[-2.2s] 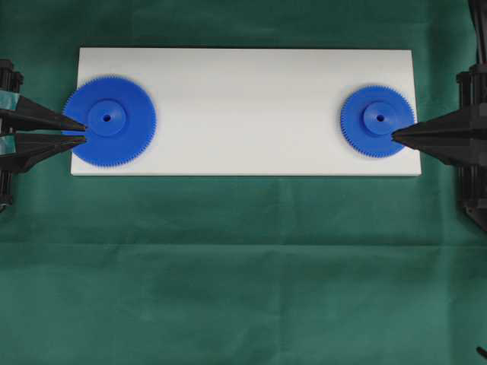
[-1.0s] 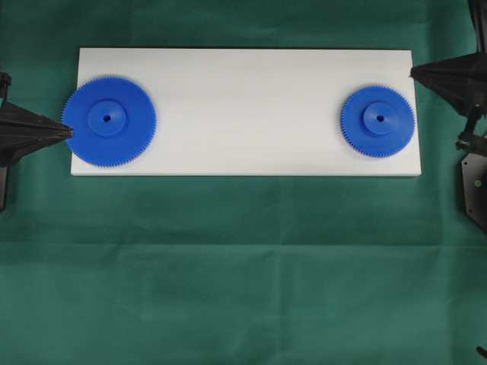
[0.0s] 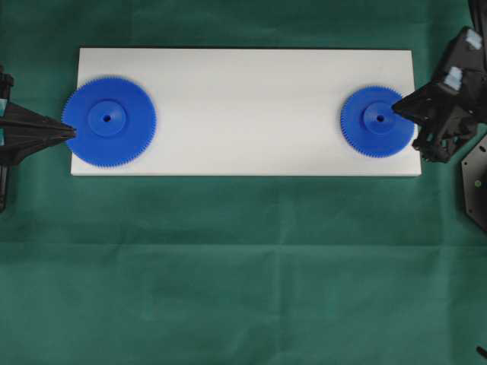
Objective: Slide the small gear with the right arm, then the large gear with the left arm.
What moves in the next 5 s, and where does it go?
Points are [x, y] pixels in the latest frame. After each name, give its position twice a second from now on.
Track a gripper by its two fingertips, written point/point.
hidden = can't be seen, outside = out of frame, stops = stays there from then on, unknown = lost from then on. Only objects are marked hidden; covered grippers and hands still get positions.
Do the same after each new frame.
small blue gear: [377, 122] [377, 122] [376, 120] [339, 118] [281, 116] [219, 118] [188, 121] [183, 121] [206, 123] [275, 121] [325, 120]
left gripper: [76, 131]/[76, 135] [77, 132]/[77, 136] [77, 133]/[77, 137] [77, 133]/[77, 137] [77, 133]/[77, 137] [70, 133]/[70, 136] [65, 133]/[65, 137] [64, 134]/[64, 138] [64, 134]/[64, 138] [64, 129]/[64, 133] [66, 125]/[66, 129]
right gripper: [392, 106]/[393, 109] [380, 112]/[381, 115] [374, 114]/[375, 117] [337, 112]/[337, 115] [278, 110]/[279, 113] [215, 112]/[216, 115] [182, 115]/[183, 118] [177, 115]/[178, 118] [201, 117]/[202, 120] [271, 114]/[271, 117] [323, 112]/[323, 115]

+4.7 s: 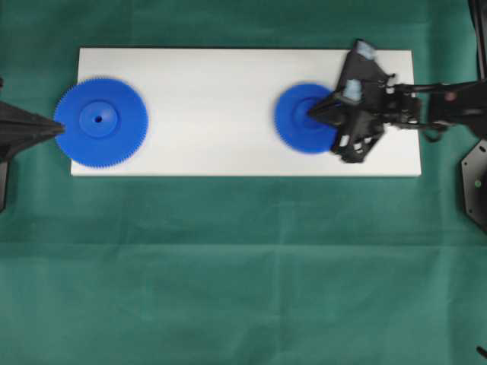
small blue gear: [310, 119] [335, 121] [360, 122] [380, 124] stops
large blue gear: [100, 122] [100, 122] [100, 122] [100, 122] [100, 122] [100, 122] [100, 122] [100, 122] [100, 122] [104, 121] [129, 113]
left gripper: [64, 126]/[64, 130] [67, 124]/[67, 128] [70, 121]/[70, 125] [75, 118]/[75, 121] [87, 109]/[87, 113] [99, 100]/[99, 104] [106, 107]/[106, 111] [105, 115]/[105, 118] [103, 116]/[102, 119] [106, 114]/[105, 117] [132, 107]/[131, 110]
right gripper: [307, 112]/[308, 115] [333, 112]/[334, 115] [359, 112]/[360, 115] [381, 111]/[382, 114] [389, 101]/[390, 104] [397, 92]/[397, 95] [397, 94]/[397, 97] [395, 98]/[395, 101] [394, 100]/[394, 103] stops

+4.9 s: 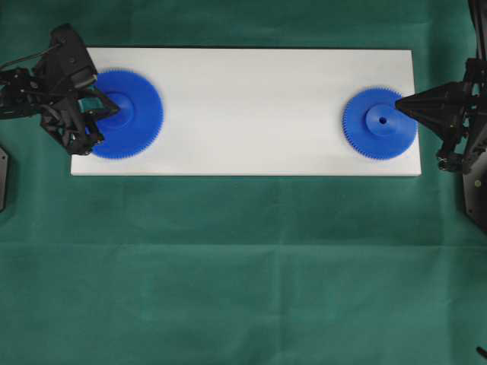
small blue gear: [380, 124] [380, 124] [380, 124] [390, 125] stops
large blue gear: [116, 114] [177, 108] [260, 110] [302, 113] [309, 114] [308, 114] [265, 115] [192, 114] [127, 113] [110, 117] [104, 119]
left gripper: [119, 108]/[118, 111] [181, 102]/[181, 105] [265, 104]/[264, 107] [308, 108]/[307, 111] [315, 109]/[314, 112] [314, 109]/[314, 112] [270, 110]/[270, 113] [195, 109]/[195, 112] [130, 107]/[129, 110] [112, 110]/[111, 113] [108, 100]/[107, 103]

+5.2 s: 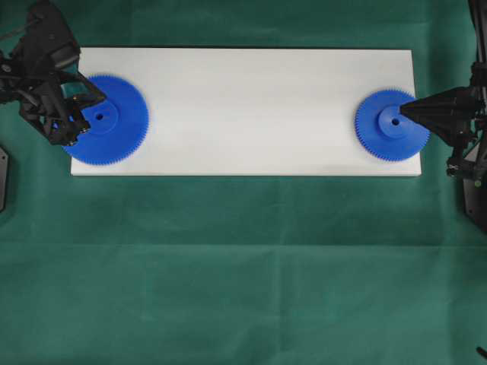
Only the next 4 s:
left gripper: [106, 96]/[105, 99] [105, 80]/[105, 83] [101, 91]/[101, 95] [102, 113]/[102, 117] [103, 135]/[103, 139] [103, 141]/[103, 145] [103, 142]/[103, 146] [101, 143]/[101, 147] [94, 144]/[94, 148]
right gripper: [399, 108]/[399, 111] [399, 108]/[399, 111] [398, 108]/[398, 112] [395, 119]/[395, 122] [394, 137]/[394, 140] [395, 145]/[395, 148] stops

